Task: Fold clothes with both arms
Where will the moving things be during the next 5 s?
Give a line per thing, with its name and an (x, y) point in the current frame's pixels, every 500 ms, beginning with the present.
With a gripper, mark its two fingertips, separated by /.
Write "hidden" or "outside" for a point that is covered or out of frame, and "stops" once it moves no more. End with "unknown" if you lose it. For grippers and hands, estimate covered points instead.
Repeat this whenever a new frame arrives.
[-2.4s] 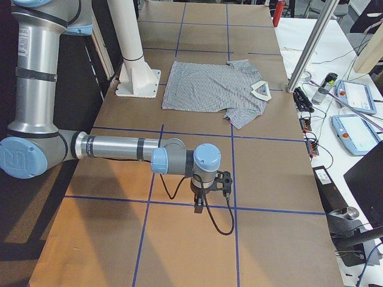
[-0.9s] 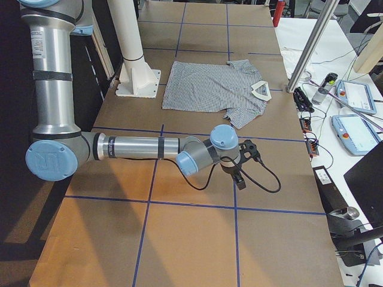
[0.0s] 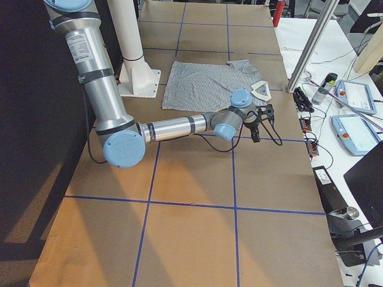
robot's right gripper: (256, 126)/(258, 141) (251, 114)/(250, 124) (244, 119)/(244, 126) (240, 123)/(240, 129) (239, 125)/(239, 131) (239, 126)/(238, 131) (240, 124)/(240, 124) (240, 100)/(240, 100) (243, 87)/(243, 87) (244, 84)/(243, 85) (246, 76)/(244, 83)

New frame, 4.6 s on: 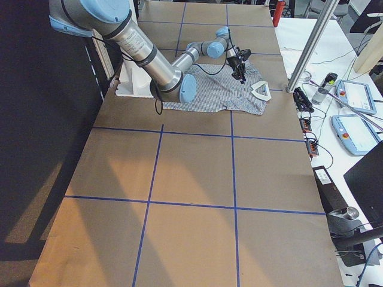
robot's left gripper: outside/(239, 2) (245, 5)/(237, 11) (245, 28)/(242, 33) (247, 49)/(247, 53) (247, 56)/(247, 60) (248, 56)/(247, 61) (247, 57)/(247, 61) (247, 57)/(247, 61) (246, 59)/(246, 62) stops
robot's right gripper: (244, 83)/(243, 84) (246, 77)/(244, 85) (243, 87)/(245, 99) (239, 96)/(242, 109) (239, 97)/(242, 111) (239, 98)/(242, 111) (239, 99)/(242, 113) stops

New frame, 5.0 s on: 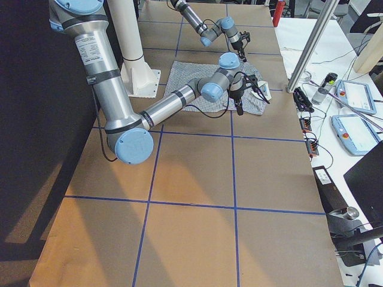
robot's left gripper: (245, 62)/(245, 62) (245, 59)/(245, 59) (240, 70)/(240, 70) (241, 75)/(241, 77) (234, 64)/(233, 71) (218, 53)/(216, 57) (194, 59)/(193, 63) (183, 62)/(183, 66) (180, 61)/(180, 64) (178, 61)/(177, 64) (176, 62)/(176, 65)
robot's right gripper: (238, 101)/(241, 115) (238, 101)/(241, 114) (238, 101)/(241, 114) (238, 100)/(241, 113) (229, 89)/(229, 102) (199, 82)/(196, 94) (179, 89)/(174, 100) (177, 91)/(173, 101) stops

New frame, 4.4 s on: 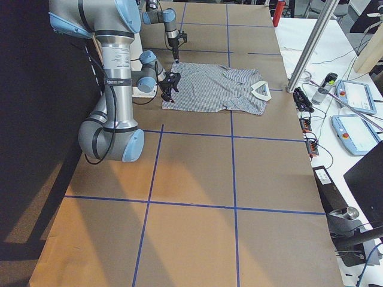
robot's left gripper: (178, 61)/(178, 64) (177, 61)/(176, 65) (176, 63)/(176, 64) (176, 64)/(176, 64) (176, 63)/(176, 63) (176, 64)/(176, 64) (176, 64)/(176, 64) (176, 64)/(176, 64) (176, 64)/(176, 64) (171, 49)/(171, 49) (170, 33)/(170, 33)
robot's right gripper: (178, 93)/(173, 102) (178, 93)/(173, 103) (178, 93)/(173, 103) (177, 93)/(173, 103) (174, 94)/(170, 103) (172, 101)/(168, 107) (169, 103)/(165, 109) (168, 104)/(165, 109) (167, 105)/(167, 105) (163, 87)/(163, 88) (160, 75)/(160, 75)

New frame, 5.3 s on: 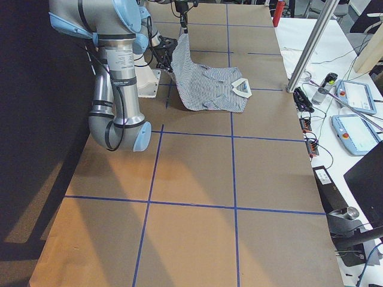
striped polo shirt: (207, 83) (212, 85) (217, 87) (221, 88) (222, 89) (222, 89) (222, 89) (222, 89) (222, 89) (222, 87) (222, 86)
robot's left gripper: (187, 34)/(187, 34) (212, 32)/(212, 32) (230, 43)/(230, 44) (239, 55)/(239, 55) (240, 57)/(240, 58) (234, 49)/(231, 55) (221, 51)/(219, 56) (208, 61)/(207, 63) (203, 64)/(203, 66) (202, 66)/(202, 67) (205, 63)/(204, 63)
robot's right gripper: (172, 72)/(172, 72) (203, 74)/(202, 75) (226, 86)/(225, 87) (238, 100)/(238, 100) (239, 105)/(238, 107) (240, 97)/(238, 106) (238, 99)/(238, 110) stops

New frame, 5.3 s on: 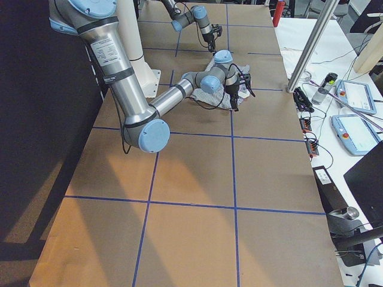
striped polo shirt: (221, 85) (230, 78) (238, 70) (241, 68) (241, 68) (241, 68) (241, 68) (240, 70) (240, 75) (238, 80) (234, 84)
robot's left gripper: (216, 55)/(216, 55) (244, 48)/(244, 48) (261, 47)/(261, 47) (261, 40)/(258, 48) (260, 39)/(257, 47) (260, 39)/(257, 47) (260, 39)/(257, 47) (260, 39)/(257, 47) (259, 38)/(256, 46) stops
robot's right gripper: (237, 99)/(237, 111) (237, 99)/(237, 111) (237, 98)/(236, 109) (239, 87)/(235, 97) (243, 82)/(239, 88) (240, 81)/(236, 87) (239, 80)/(236, 86) (240, 82)/(237, 86) (238, 86)/(237, 87) (227, 99)/(227, 100) (219, 103)/(218, 104)

